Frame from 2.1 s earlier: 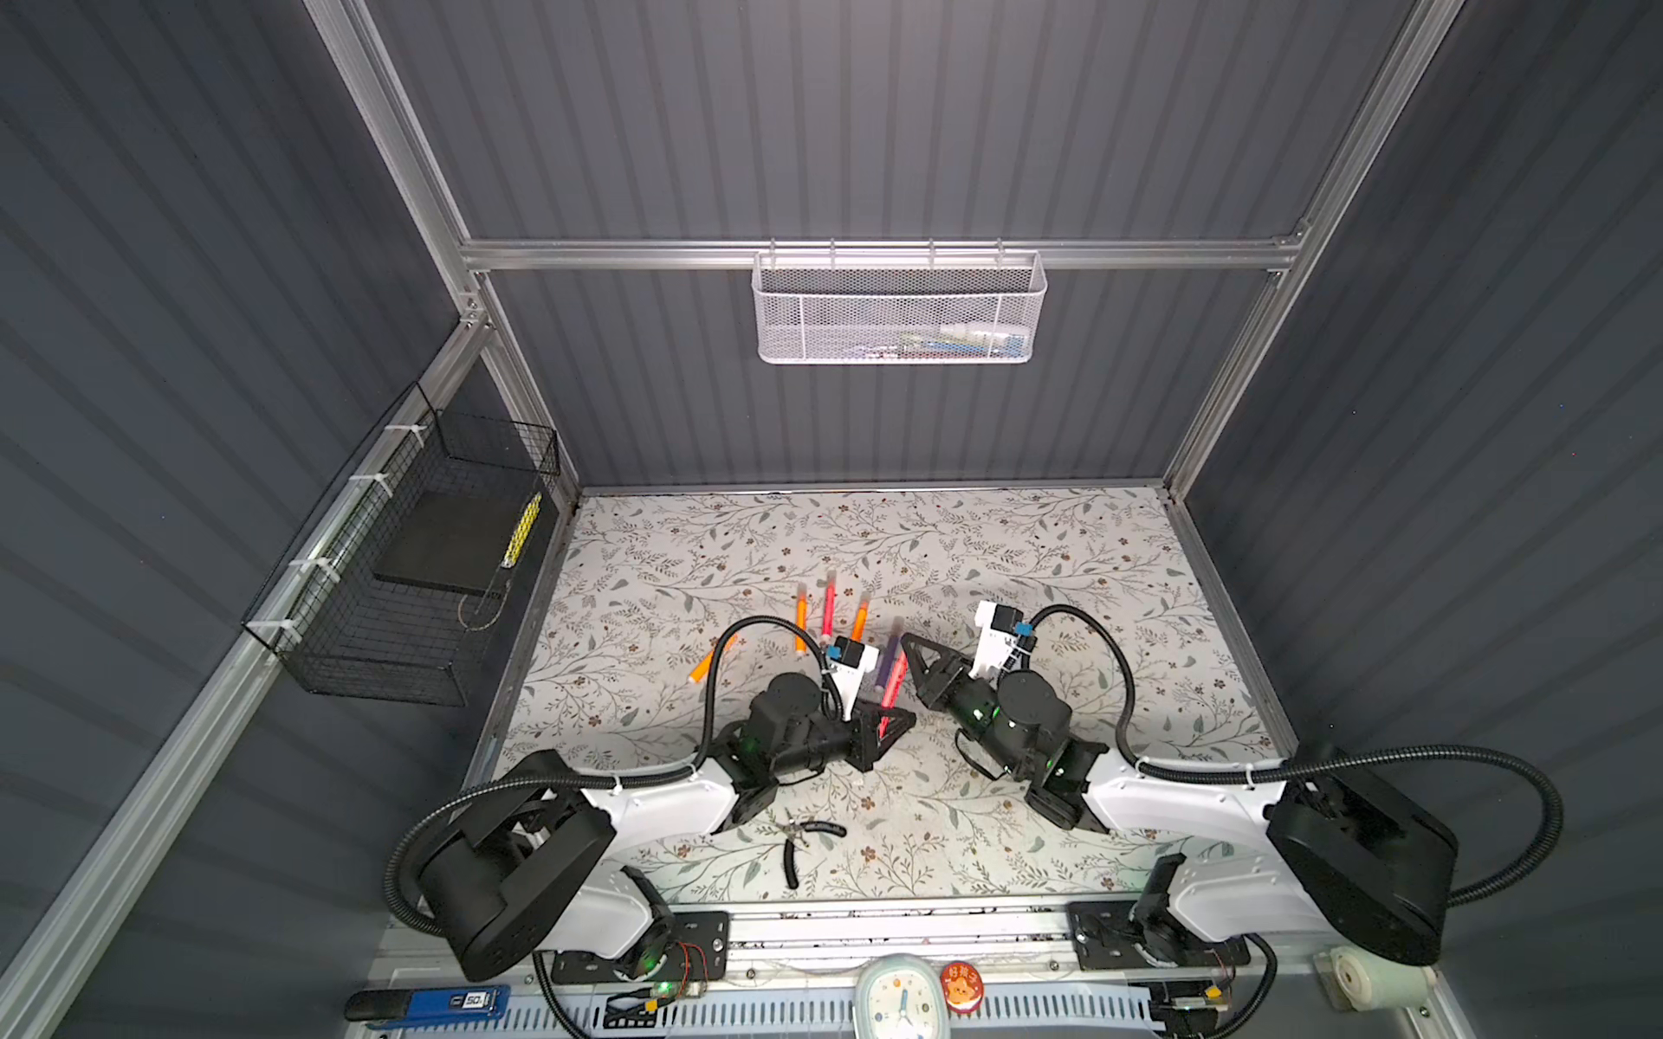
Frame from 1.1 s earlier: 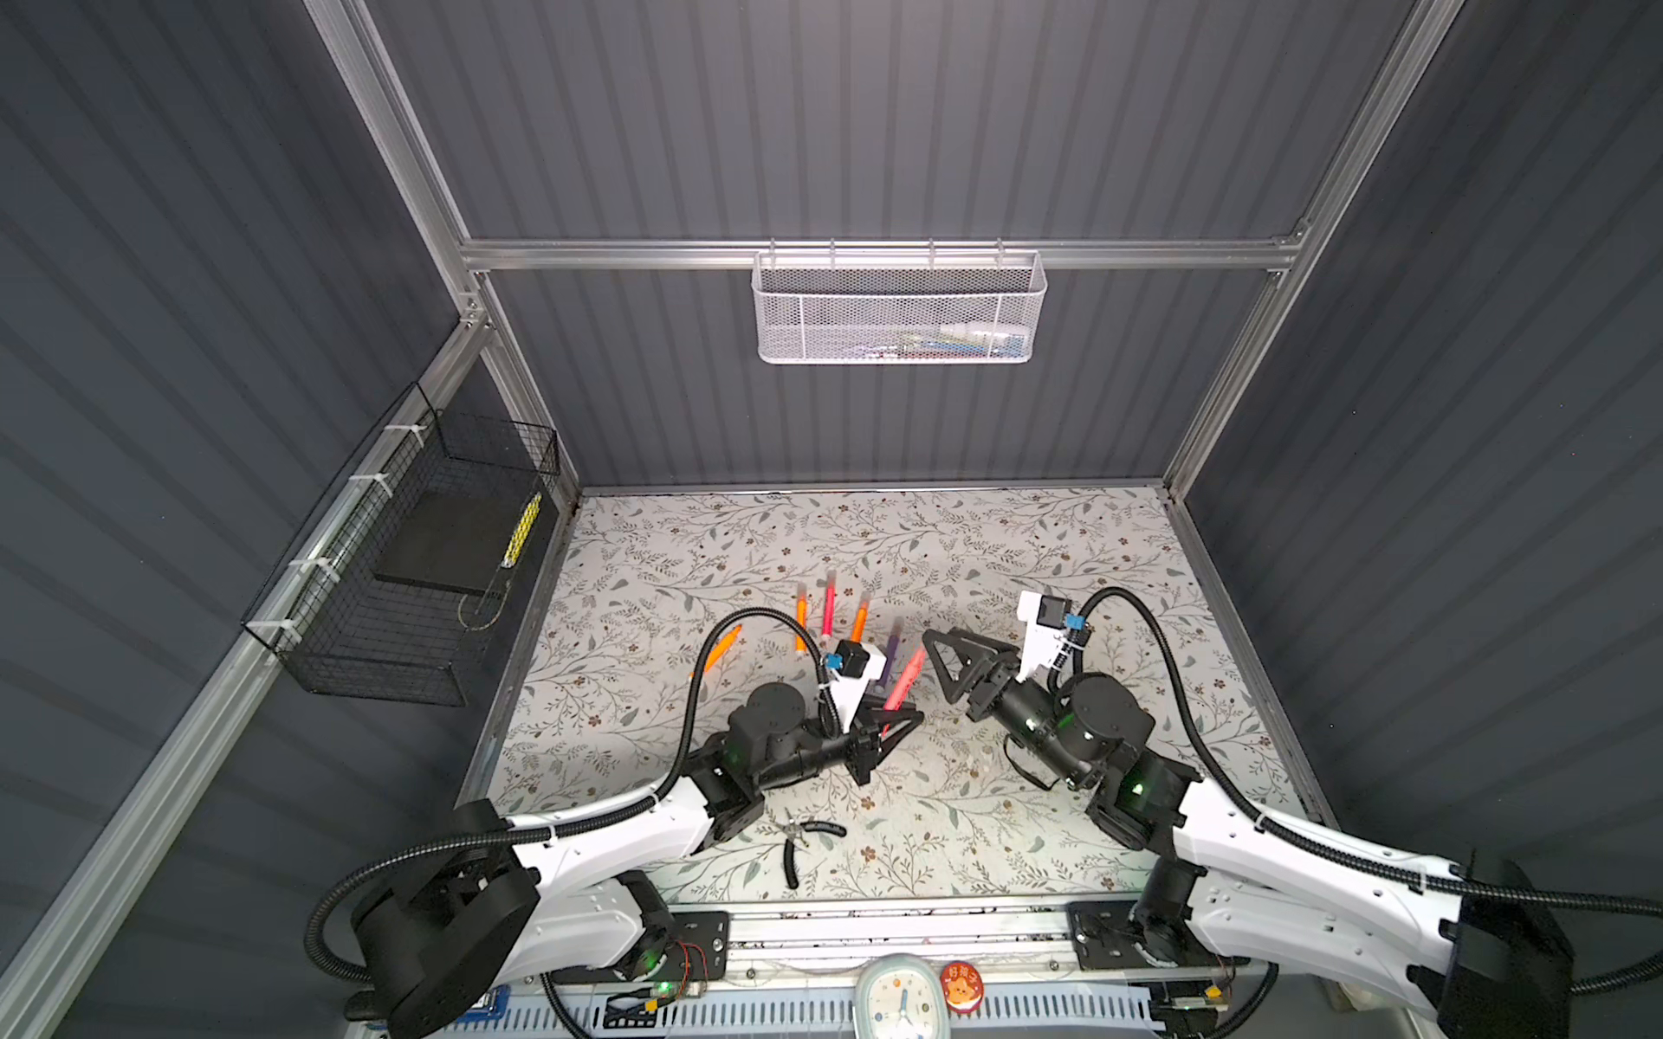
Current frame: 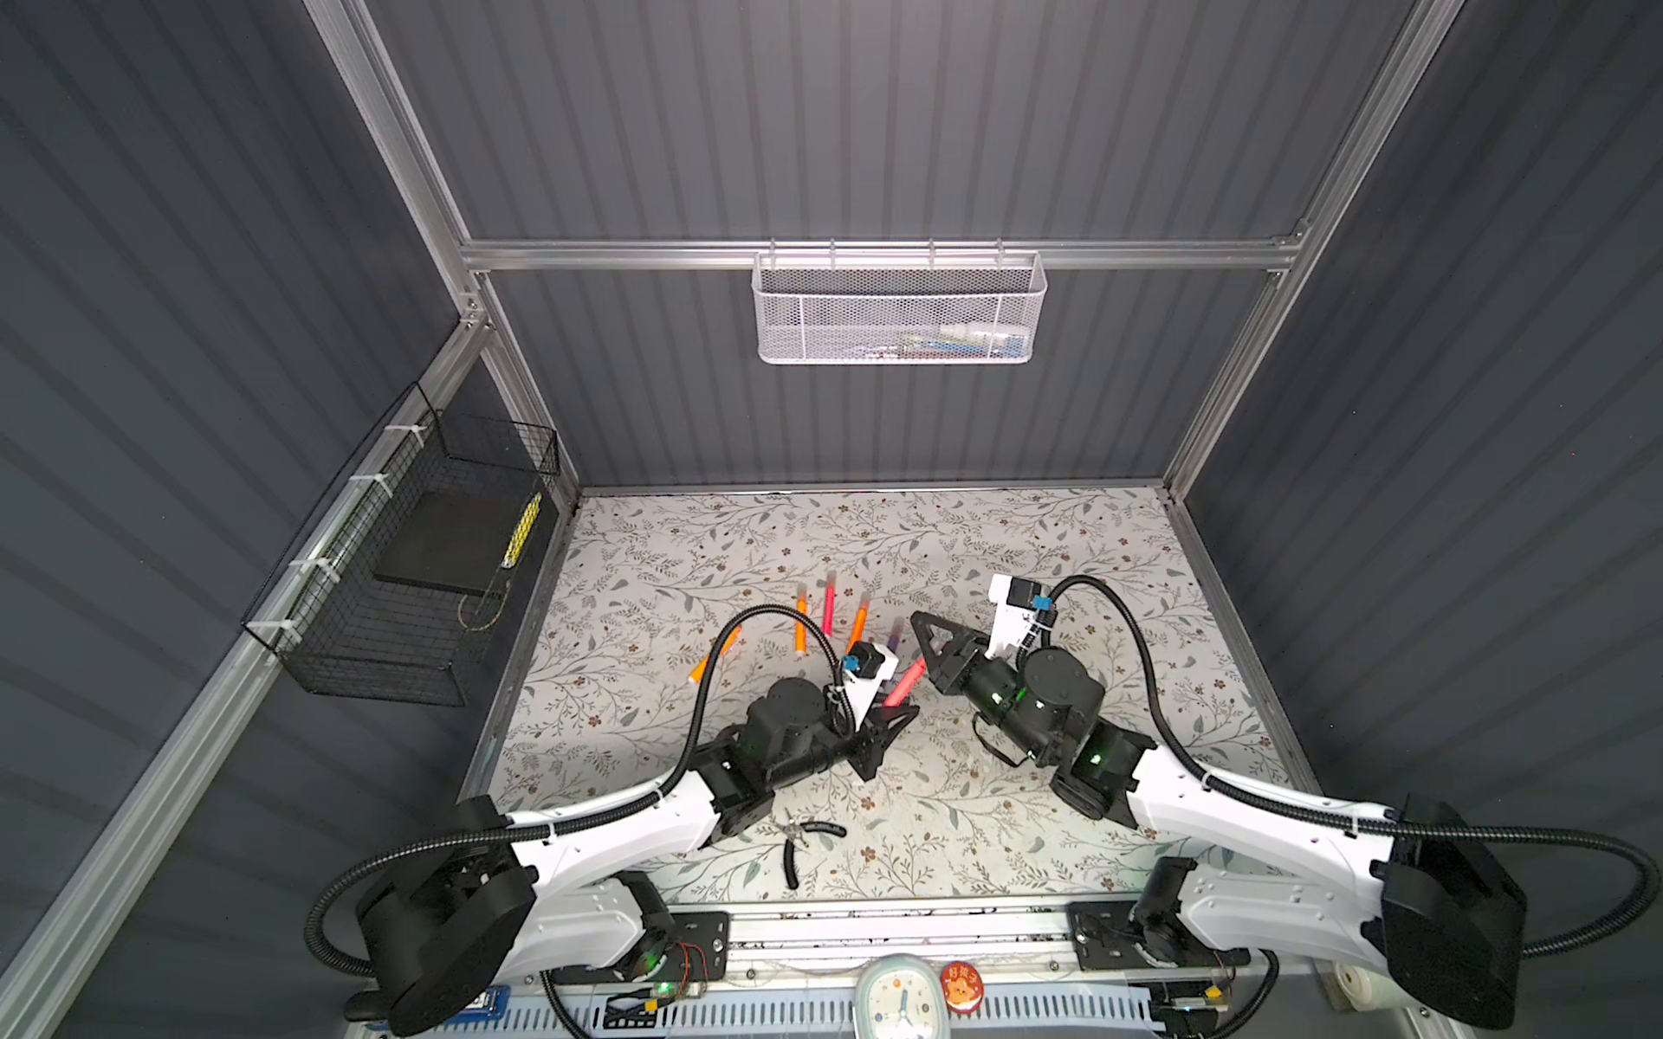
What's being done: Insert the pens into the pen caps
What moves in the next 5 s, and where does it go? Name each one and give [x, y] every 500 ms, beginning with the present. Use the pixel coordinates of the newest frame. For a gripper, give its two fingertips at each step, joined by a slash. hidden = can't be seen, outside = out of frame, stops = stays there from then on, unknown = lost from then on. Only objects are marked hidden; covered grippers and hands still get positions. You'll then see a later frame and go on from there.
pink pen: [902, 686] [894, 676] [910, 674] [928, 667] [935, 652] hidden hidden hidden [925, 652] stops
left gripper: [904, 701]/[920, 712] [897, 689]/[912, 700] [911, 693]/[928, 703] [921, 690]/[940, 699] [925, 673]/[943, 678] [925, 671]/[943, 676] [904, 668]/[927, 673] [863, 665]/[898, 670] [711, 658]/[759, 655] [708, 652]/[738, 659] [712, 655]/[728, 660]
right gripper: [912, 613]/[930, 678] [905, 601]/[918, 668] [925, 613]/[939, 678] [968, 642]/[977, 695] [1007, 662]/[1009, 708] [960, 640]/[956, 679] [937, 631]/[930, 664] [930, 631]/[921, 657] [925, 631]/[915, 652] [925, 629]/[915, 652] [935, 621]/[928, 649]

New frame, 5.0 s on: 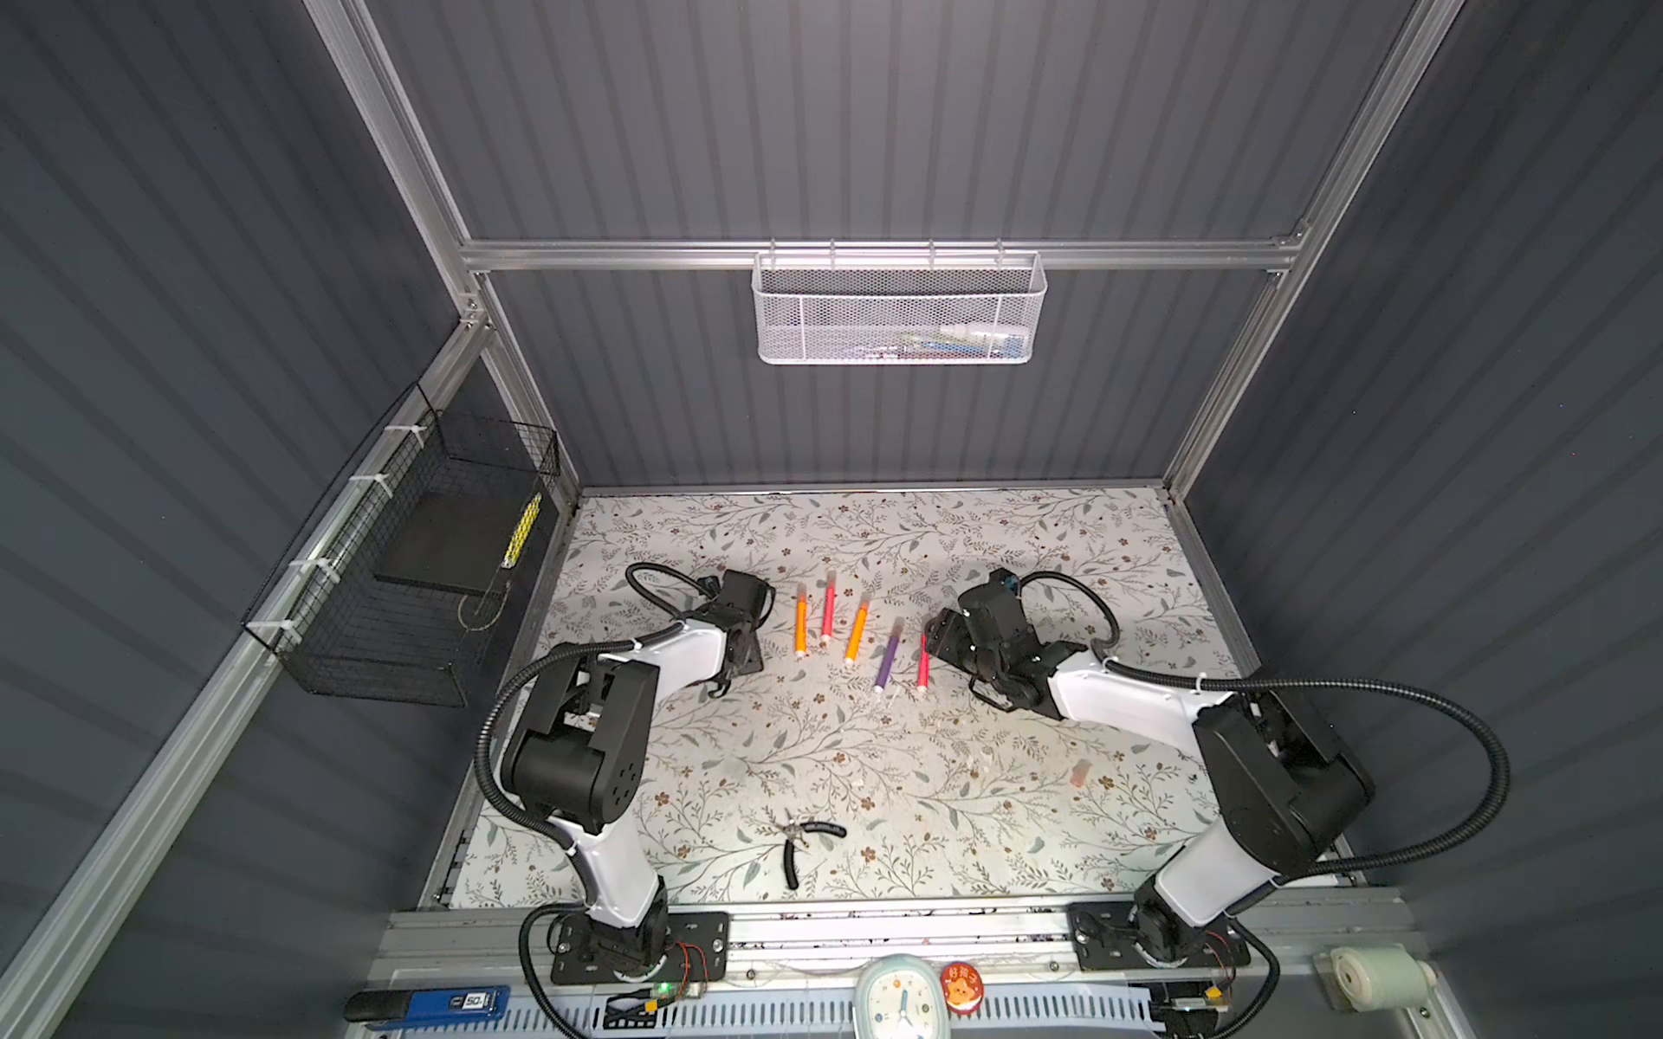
orange pen: hidden hidden hidden [878, 662] [907, 708] [917, 702] [903, 700] [888, 699] [878, 698] stops
left gripper: [712, 655]/[728, 660] [712, 655]/[728, 660] [735, 661]/[751, 667] [855, 674]/[873, 682] [901, 707]/[917, 717] [909, 702]/[925, 715] [895, 703]/[912, 714] [880, 706]/[898, 714] stops
right gripper: [935, 621]/[928, 649] [938, 626]/[930, 655] [928, 631]/[923, 662] [930, 631]/[944, 679] [916, 653]/[931, 697] [919, 662]/[935, 708] [960, 673]/[967, 713] [1003, 685]/[1000, 717] [1035, 709]/[1028, 738] [1055, 743]/[1050, 774] [1052, 748]/[1047, 774]

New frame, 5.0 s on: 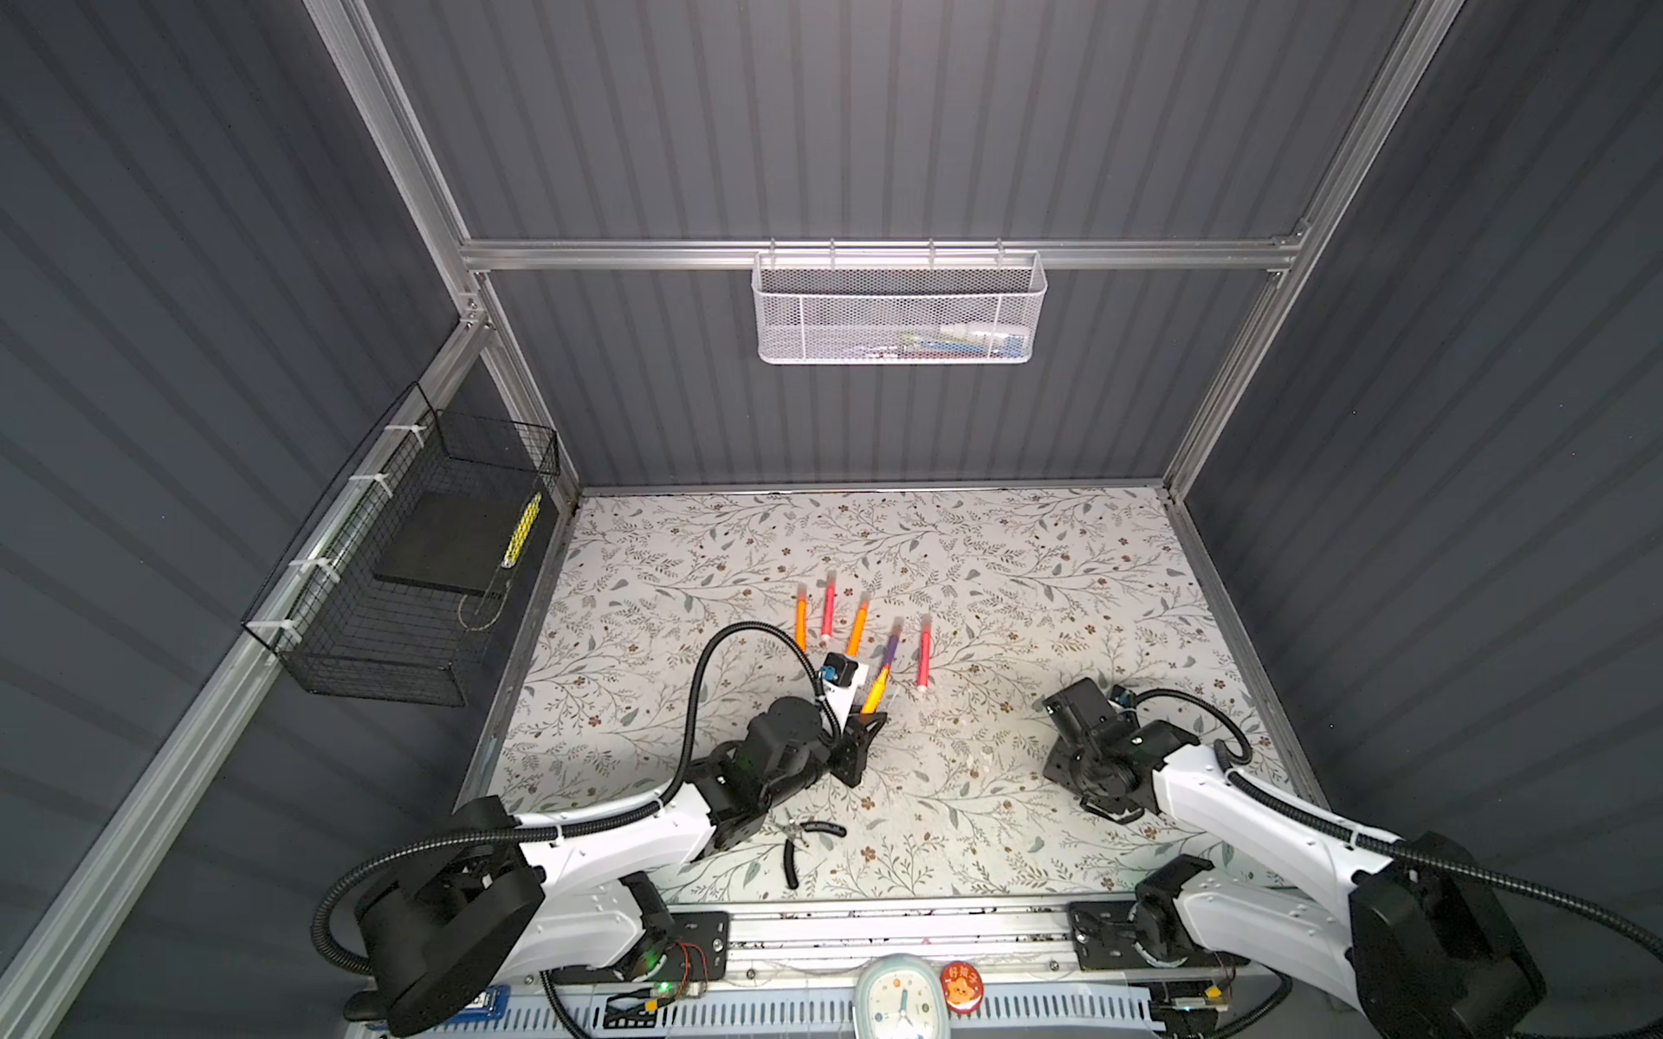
orange pen: [873, 696] [868, 696] [874, 704] [897, 717] [902, 717] [902, 717] [902, 717] [900, 716] [892, 711] [885, 702] [884, 695]
translucent pen cap: hidden hidden hidden [978, 661] [931, 653] [917, 658] [919, 662] [916, 666] [905, 669] [899, 663] [900, 655]
left gripper: [868, 707]/[886, 714] [863, 707]/[881, 714] [869, 715]/[889, 723] [895, 727]/[913, 735] [902, 725]/[922, 732] [902, 725]/[922, 732] [902, 725]/[922, 732] [900, 723]/[921, 731] [897, 718]/[915, 724] [894, 707]/[913, 715] [894, 698]/[915, 706]
right gripper: [1052, 748]/[1047, 774] [1047, 751]/[1042, 766] [1041, 726]/[1034, 740] [975, 651]/[981, 666] [928, 645]/[933, 658] [912, 647]/[918, 660] [915, 650]/[921, 663] [913, 655]/[919, 668] [901, 657]/[907, 670] [906, 665]/[916, 689] [924, 677]/[941, 727]

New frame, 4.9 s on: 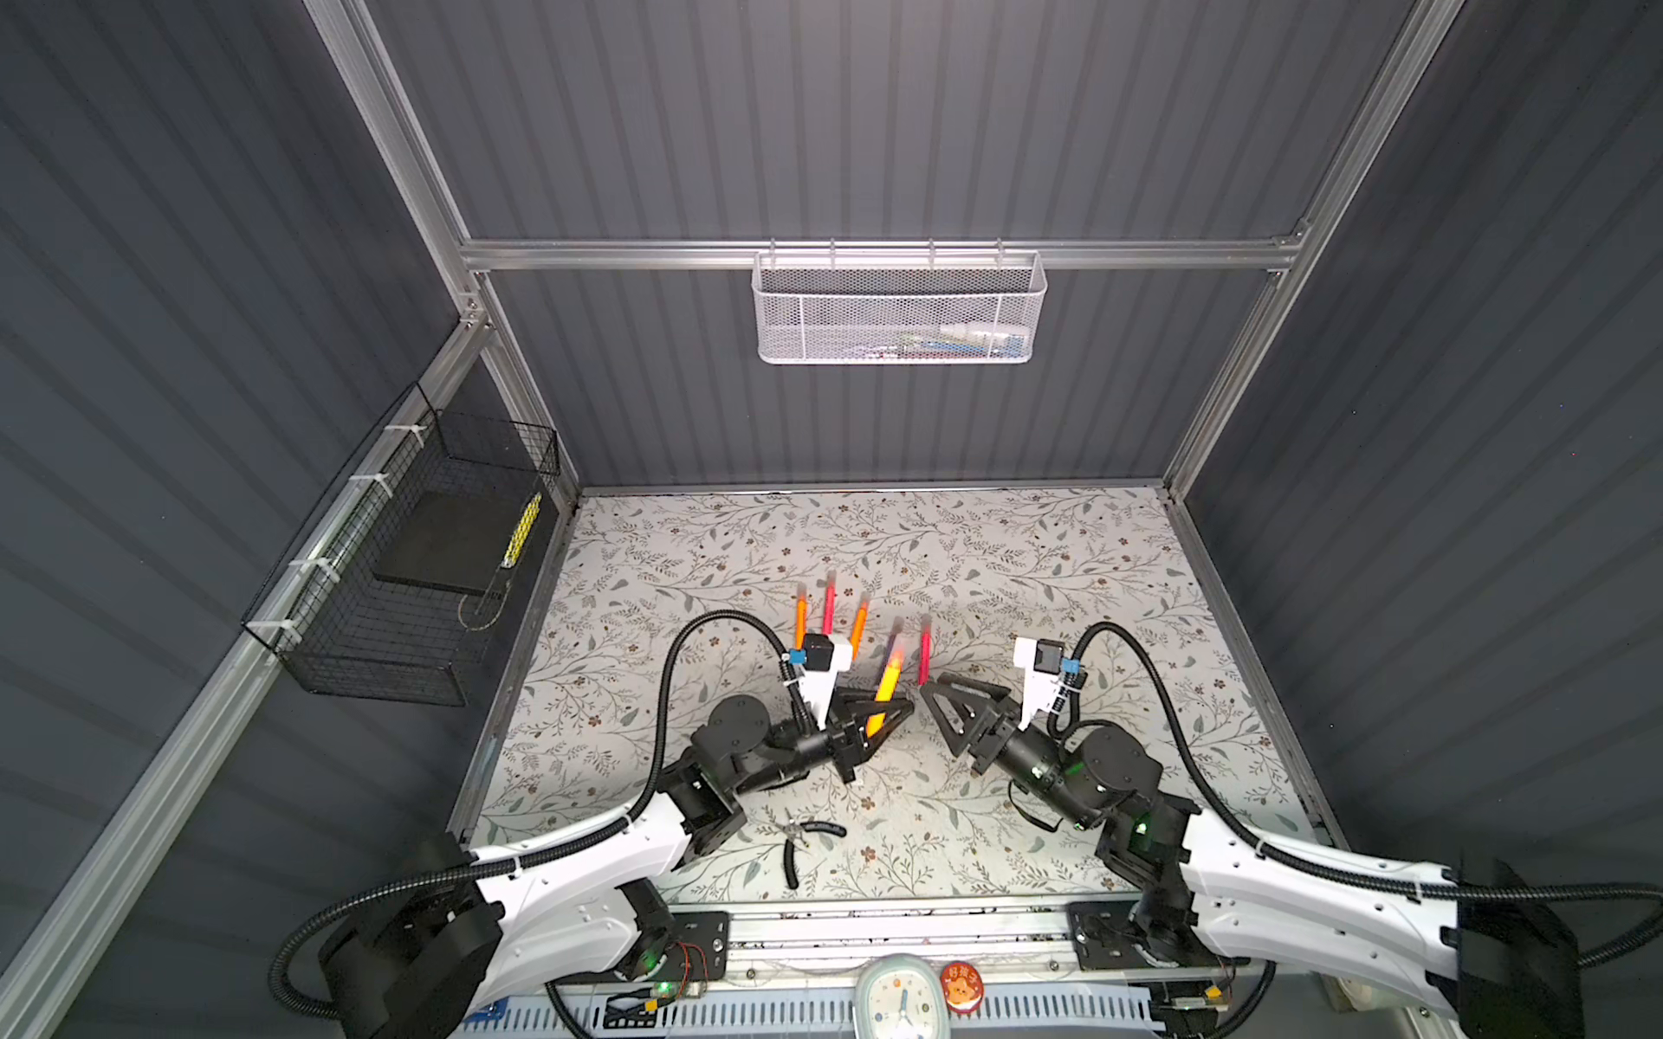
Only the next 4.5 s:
orange pen: [883, 694] [888, 707] [884, 711] [881, 697] hidden hidden hidden hidden hidden [780, 649]
left gripper: [894, 696]/[915, 704] [898, 711]/[917, 719] [895, 716]/[913, 724] [890, 700]/[906, 708] [853, 686]/[869, 693] [809, 673]/[826, 679] [764, 660]/[782, 665] [767, 655]/[791, 657] [770, 650]/[800, 649] [772, 647]/[806, 644]
right gripper: [928, 681]/[943, 730] [899, 650]/[924, 706] [890, 648]/[916, 705] [889, 633]/[906, 688] [947, 616]/[950, 665] [1019, 600]/[1008, 643] [1091, 584]/[1065, 621] [1091, 596]/[1070, 634] [1091, 608]/[1075, 647] [1091, 616]/[1078, 655]

